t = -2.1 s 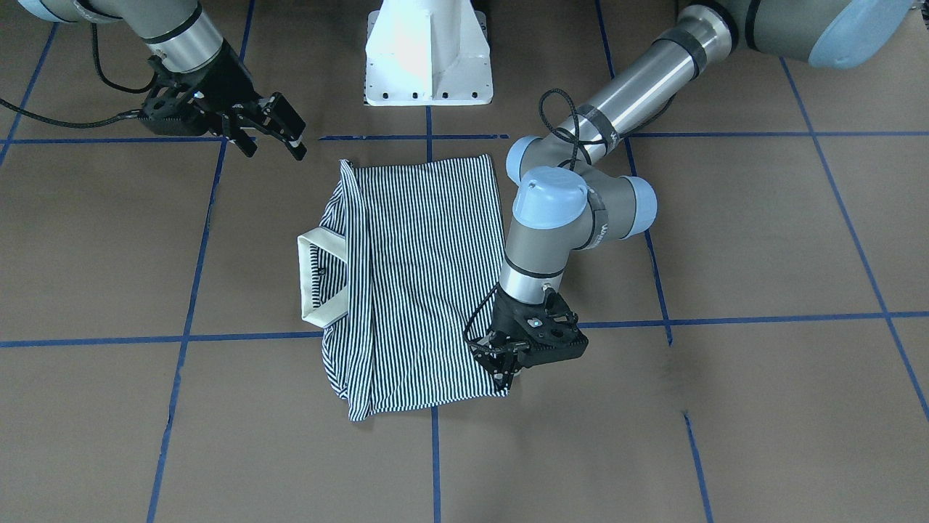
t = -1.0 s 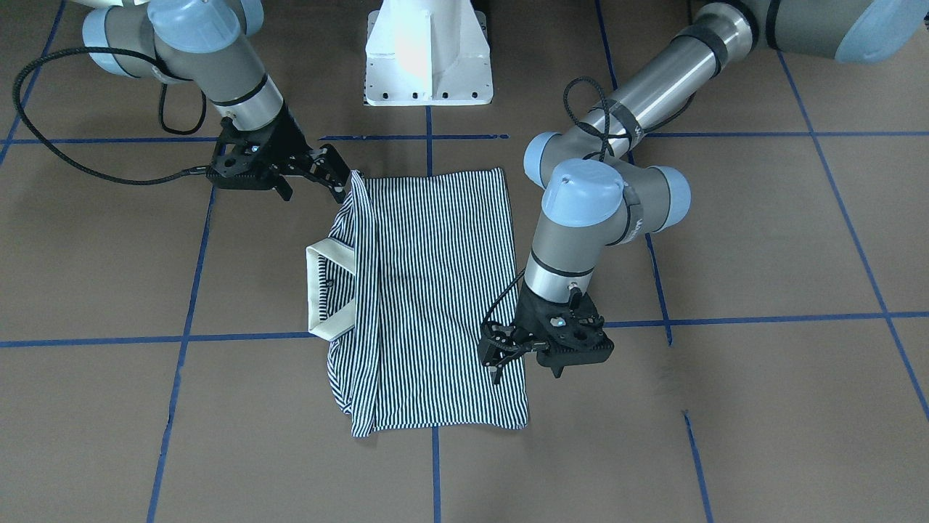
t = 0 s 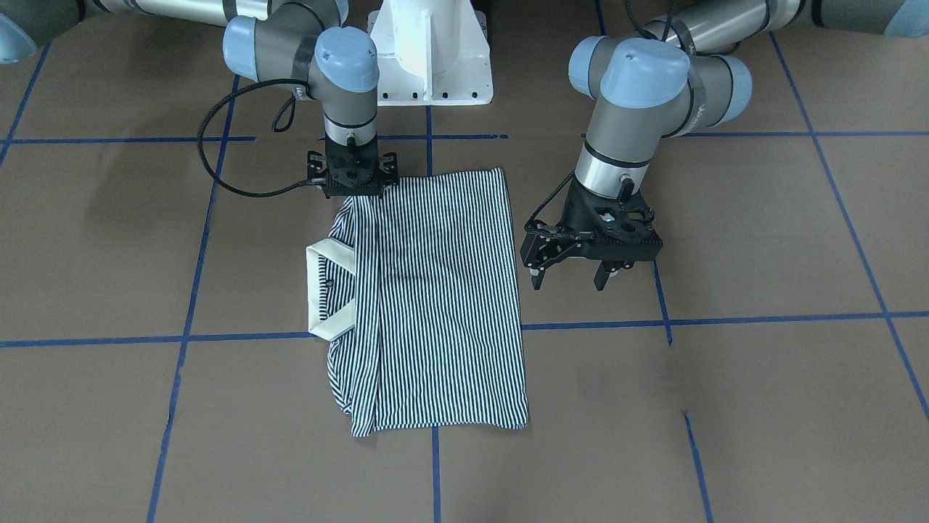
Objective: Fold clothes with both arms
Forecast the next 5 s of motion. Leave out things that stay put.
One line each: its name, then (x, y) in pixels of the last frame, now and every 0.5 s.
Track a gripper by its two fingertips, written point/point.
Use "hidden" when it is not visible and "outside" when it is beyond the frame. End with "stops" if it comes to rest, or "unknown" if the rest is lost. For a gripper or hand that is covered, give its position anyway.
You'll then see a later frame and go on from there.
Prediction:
robot's left gripper: (595, 288)/(537, 287) (593, 287)/(535, 285) (590, 286)/(532, 284) (587, 285)/(529, 283) (585, 284)/(527, 281) (586, 284)/(528, 280) (586, 283)/(529, 280) (585, 282)/(527, 279) (583, 282)/(525, 278) (594, 275)/(536, 271) (604, 261)/(547, 256)
robot's right gripper: (379, 195)/(331, 196) (372, 194)/(325, 196) (360, 199)/(312, 200) (329, 207)/(279, 208) (326, 207)/(274, 210) (372, 234)/(322, 239) (366, 243)/(316, 247) (334, 255)/(282, 259) (283, 261)/(226, 267) (360, 304)/(304, 314) (383, 323)/(329, 334)

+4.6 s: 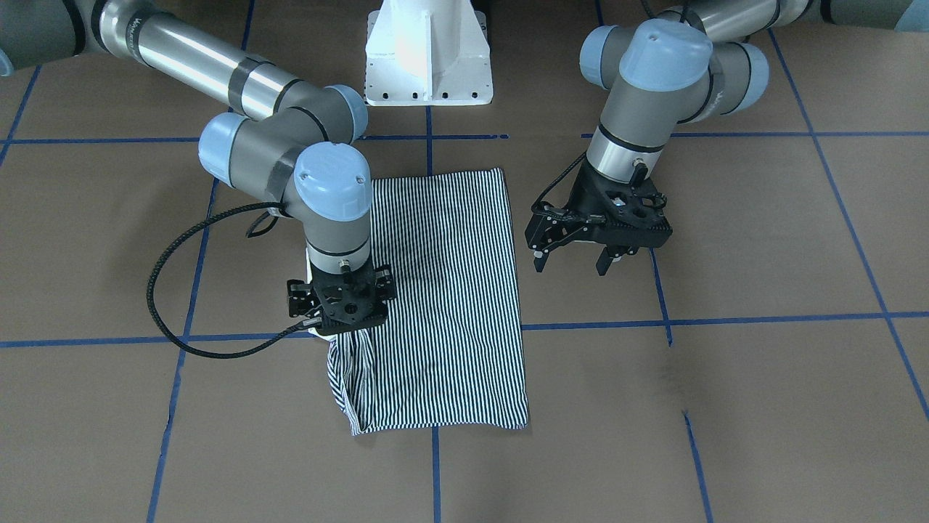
robot's left gripper: (596, 273)/(539, 269) (605, 260)/(547, 255) (603, 260)/(546, 254) (601, 260)/(544, 254) (585, 240)/(532, 240) (518, 177)/(478, 193) (509, 170)/(475, 191) (510, 179)/(478, 199) (501, 187)/(484, 197) (491, 189)/(490, 190) (495, 189)/(495, 189)
robot's right gripper: (368, 309)/(312, 319) (381, 324)/(328, 334) (354, 338)/(300, 351) (289, 365)/(230, 382) (315, 341)/(256, 357) (311, 297)/(252, 309) (316, 283)/(258, 292) (317, 282)/(260, 291) (319, 279)/(261, 287) (320, 271)/(262, 278) (357, 243)/(304, 239)

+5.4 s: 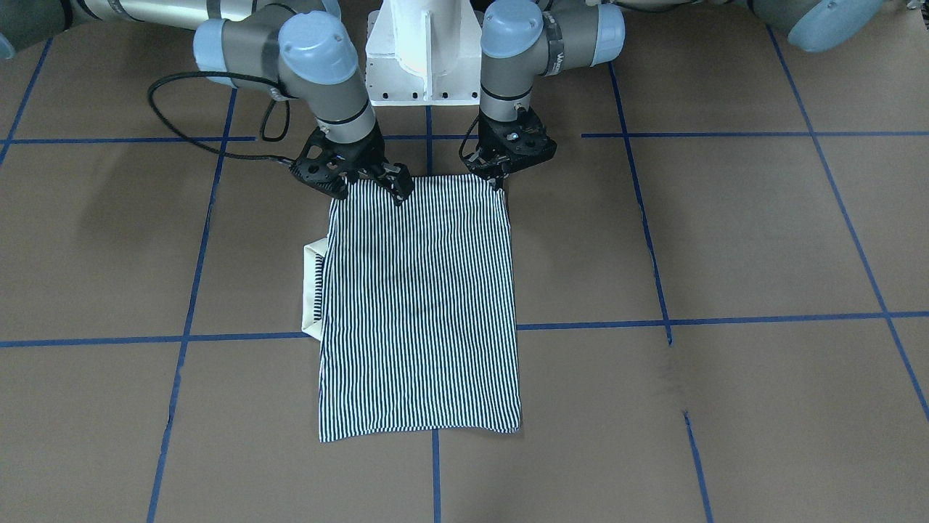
striped shirt with white collar: (418, 305) (418, 305) (418, 305) (418, 305) (418, 305) (417, 305) (417, 305) (418, 295) (421, 280) (427, 243) (428, 242)
robot's left gripper: (495, 190)/(495, 190) (492, 189)/(492, 189) (489, 188)/(489, 188) (489, 188)/(489, 189) (490, 189)/(489, 189) (490, 189)/(490, 189) (489, 189)/(489, 189) (487, 184)/(486, 184) (484, 149)/(484, 149) (493, 114)/(492, 114) (489, 145)/(489, 145)
robot's right gripper: (398, 203)/(356, 183) (394, 200)/(359, 176) (379, 205)/(345, 180) (381, 209)/(348, 184) (381, 207)/(354, 188) (375, 203)/(364, 195) (371, 202)/(367, 199) (375, 197)/(372, 195) (381, 174)/(378, 173) (386, 139)/(383, 137) (382, 159)/(379, 157)

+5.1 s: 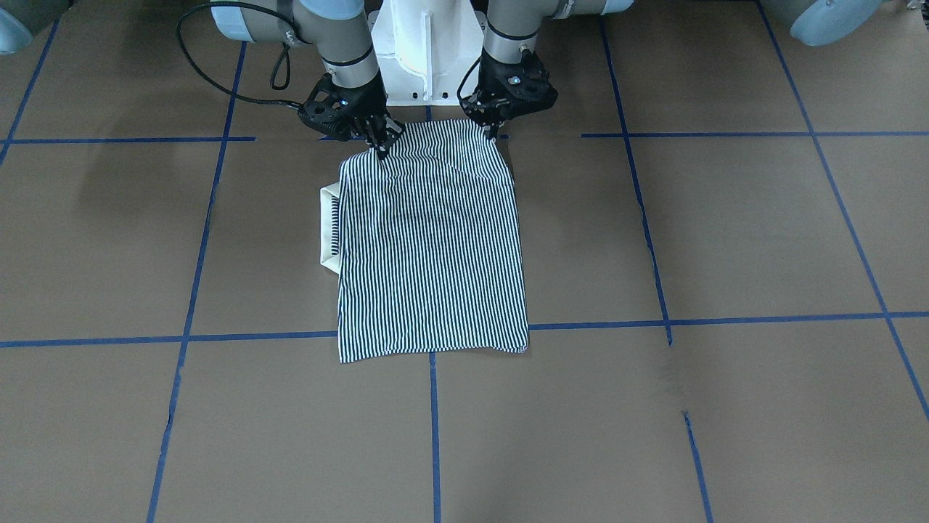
striped shirt with white collar: (428, 243) (428, 260) (429, 280) (429, 297) stops
robot's left gripper: (492, 162)/(491, 163) (497, 192)/(497, 192) (504, 217)/(504, 217) (551, 336)/(540, 342) (594, 352)/(551, 373) (662, 335)/(610, 349) (858, 321)/(788, 325) outside outside outside outside
robot's right gripper: (379, 170)/(376, 169) (384, 200)/(381, 198) (385, 239)/(382, 238) (384, 343)/(369, 332) (367, 395)/(322, 369) (309, 394)/(253, 375) (53, 371)/outside outside outside outside outside

